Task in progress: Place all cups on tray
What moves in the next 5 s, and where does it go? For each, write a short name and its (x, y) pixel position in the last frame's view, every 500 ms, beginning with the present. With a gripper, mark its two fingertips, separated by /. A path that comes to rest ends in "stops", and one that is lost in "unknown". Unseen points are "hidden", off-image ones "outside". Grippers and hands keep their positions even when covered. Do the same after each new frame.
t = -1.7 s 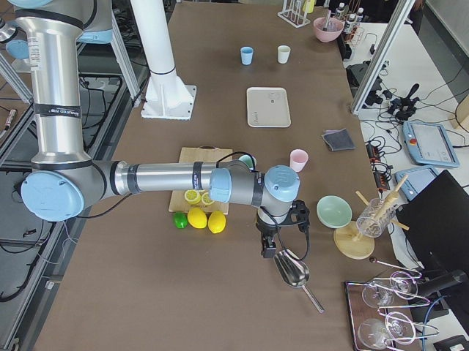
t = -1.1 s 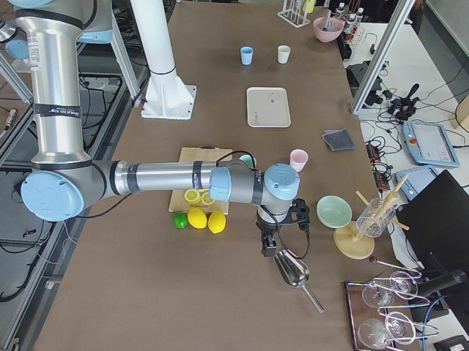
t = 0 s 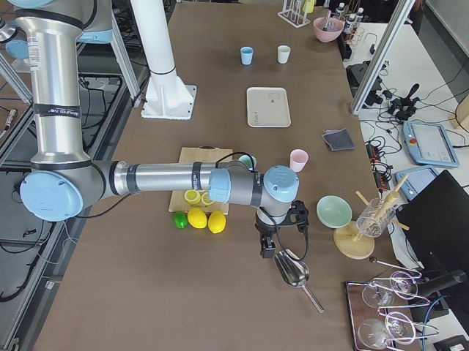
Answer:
robot's left gripper: outside outside outside outside outside outside outside outside/(277, 4) (282, 2)/(281, 8) stops
robot's right gripper: (259, 227)/(263, 253) (259, 227)/(263, 253) (259, 227)/(263, 253) (260, 226)/(264, 252) (260, 226)/(264, 252) (266, 218)/(272, 244) (272, 208)/(281, 232) (275, 194)/(281, 217) (275, 169)/(280, 190) (266, 153)/(268, 172) (255, 154)/(257, 172)

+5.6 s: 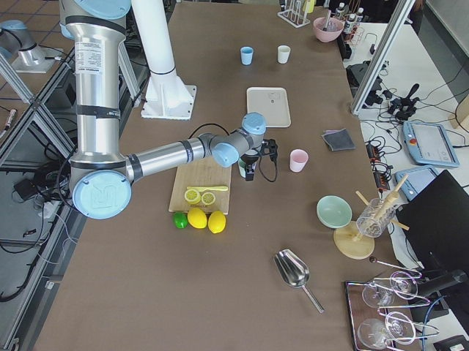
green cup: (247, 166) (247, 163) (247, 161) (252, 151) (263, 133) (265, 120) (266, 108) (266, 102) (264, 101) (263, 102) (261, 105)
blue cup: (247, 56) (247, 56) (247, 56) (247, 56) (247, 56) (247, 56) (247, 56) (247, 55) (249, 55) (258, 57) (261, 61)
robot's left gripper: (283, 2)/(282, 8) (281, 7)/(280, 12) (279, 12)/(278, 17) (271, 20)/(270, 25) (257, 30)/(255, 35) (250, 39)/(248, 44) (247, 45)/(245, 49) (247, 49)/(247, 50) (247, 50)/(247, 50) (258, 53)/(258, 53) (262, 55)/(263, 55)
robot's right gripper: (246, 161)/(248, 179) (245, 165)/(247, 180) (245, 169)/(245, 170) (252, 155)/(252, 155) (263, 138)/(263, 139) (268, 122)/(268, 123) (268, 113)/(268, 113) (266, 107)/(266, 107) (263, 105)/(263, 106) (262, 104)/(262, 105) (260, 109)/(260, 109)

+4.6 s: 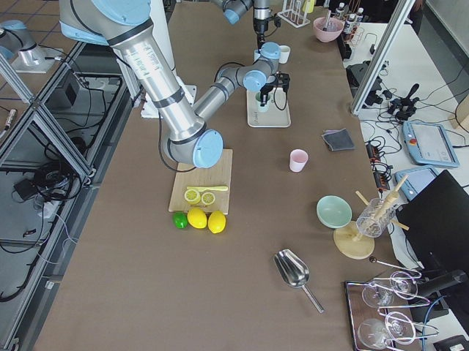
blue cup: (260, 57) (261, 62) (262, 68) (262, 76) (261, 83) (261, 88) stops
pink cup: (298, 160) (298, 160) (298, 160) (298, 160) (298, 160) (298, 160) (298, 160) (298, 160) (297, 159) (298, 149) (299, 135)
robot's left gripper: (259, 53)/(259, 54) (263, 56)/(263, 56) (259, 64)/(260, 65) (257, 77)/(257, 77) (259, 81)/(259, 82) (257, 76)/(259, 82) (259, 55)/(260, 63) (266, 35)/(267, 42) (272, 22)/(271, 29) (278, 13)/(277, 21) (282, 21)/(280, 28)
robot's right gripper: (262, 105)/(262, 105) (260, 109)/(260, 110) (264, 108)/(264, 114) (282, 100)/(280, 115) (298, 116)/(298, 132) (308, 140)/(309, 157) (302, 151)/(304, 168) (297, 158)/(299, 175) (295, 162)/(296, 172) (298, 152)/(298, 153) (302, 128)/(302, 129)

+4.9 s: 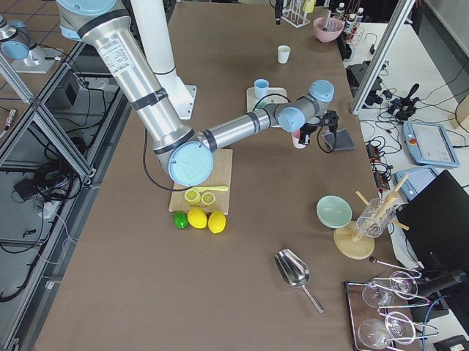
pink cup: (300, 137) (297, 126) (295, 114) (292, 105) (287, 106) (282, 107) stops
cream cup: (284, 54) (284, 54) (284, 54) (284, 54) hidden hidden hidden hidden hidden hidden (275, 89)
robot's left gripper: (281, 18)/(278, 25) (286, 29)/(285, 36) (287, 38)/(286, 45) (284, 44)/(282, 50) (286, 48)/(286, 48) (292, 52)/(292, 53) (288, 60)/(289, 61) (281, 72)/(281, 72) (274, 82)/(274, 83) (277, 74)/(278, 80) (291, 41)/(291, 50)
robot's right gripper: (302, 133)/(302, 134) (301, 115)/(301, 116) (297, 108)/(297, 109) (291, 108)/(291, 109) (288, 110)/(288, 110) (281, 111)/(281, 111) (280, 111)/(280, 114) (296, 103)/(295, 117) (306, 110)/(307, 124) (311, 121)/(312, 136) (308, 151)/(310, 168)

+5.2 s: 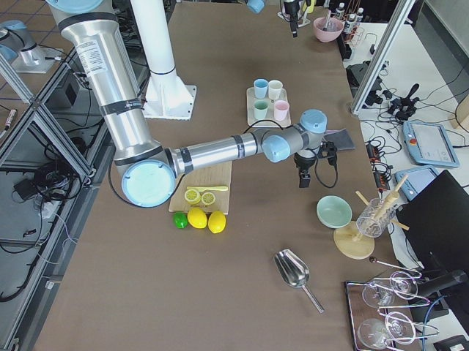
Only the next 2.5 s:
robot's left gripper: (295, 30)/(294, 38) (297, 4)/(295, 12) outside outside stops
robot's right gripper: (301, 164)/(304, 182) (276, 195)/(277, 217) (270, 213)/(272, 238) (270, 217)/(272, 242) stops

